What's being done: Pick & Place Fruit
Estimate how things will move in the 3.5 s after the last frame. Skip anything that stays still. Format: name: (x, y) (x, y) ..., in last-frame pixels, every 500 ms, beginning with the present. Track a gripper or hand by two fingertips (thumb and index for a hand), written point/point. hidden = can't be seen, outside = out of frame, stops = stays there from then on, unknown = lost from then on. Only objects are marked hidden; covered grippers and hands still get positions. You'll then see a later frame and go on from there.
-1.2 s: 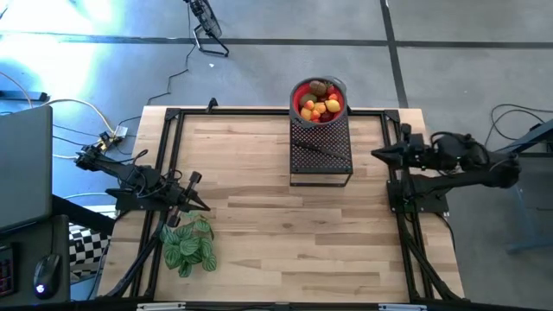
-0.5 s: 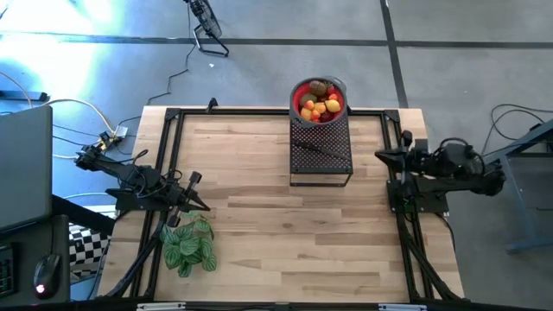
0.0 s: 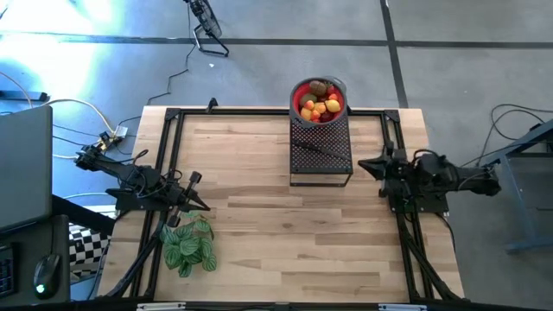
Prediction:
human hand: outside outside outside outside outside (12, 298)/(25, 275) (21, 282)/(39, 258) (22, 282)/(43, 260)
robot's right gripper: (359, 162)/(359, 162) (348, 174)/(348, 174) (347, 178)/(347, 178) stops

